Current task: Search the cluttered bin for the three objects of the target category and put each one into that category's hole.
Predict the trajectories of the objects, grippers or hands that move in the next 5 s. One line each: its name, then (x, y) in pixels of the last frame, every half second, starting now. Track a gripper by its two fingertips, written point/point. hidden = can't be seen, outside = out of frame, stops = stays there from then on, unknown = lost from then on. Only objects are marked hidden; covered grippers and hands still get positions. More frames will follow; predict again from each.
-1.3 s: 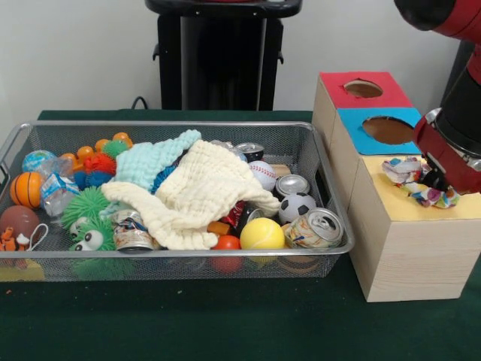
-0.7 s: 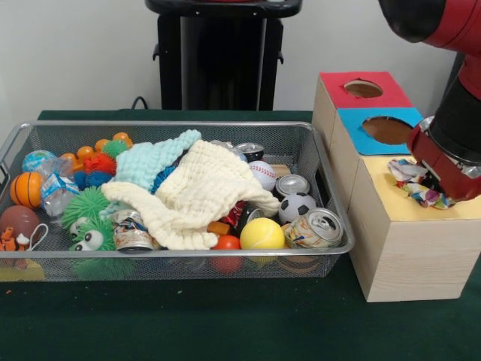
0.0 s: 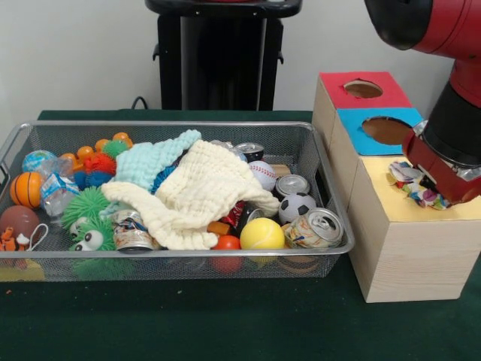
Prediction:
crumpled colorful polka-dot paper: (419, 187) (419, 187) (419, 187) (418, 187) (418, 187) (417, 187) (417, 186) (416, 185) (413, 184) (407, 182) (407, 178)
wooden sorting box with red, blue and yellow lids: (398, 189) (397, 189) (397, 189) (397, 189) (397, 189) (397, 189) (396, 188) (395, 188) (393, 187) stops
robot gripper: (410, 197)/(416, 204) (408, 198)/(415, 205) (400, 190)/(422, 212) (399, 190)/(423, 212) (398, 190)/(423, 212) (397, 189)/(421, 211) (396, 188)/(420, 210) (396, 185)/(420, 207) (395, 183)/(417, 204) (392, 180)/(413, 200) (399, 165)/(421, 186)

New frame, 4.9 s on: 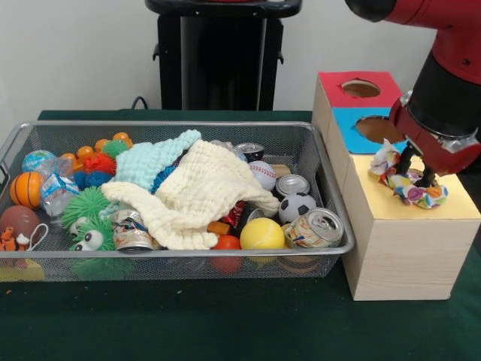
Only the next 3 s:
robot gripper: (398, 174)/(419, 193) (405, 131)/(430, 158) (403, 65)/(435, 98) outside outside outside (381, 2)/(391, 1)

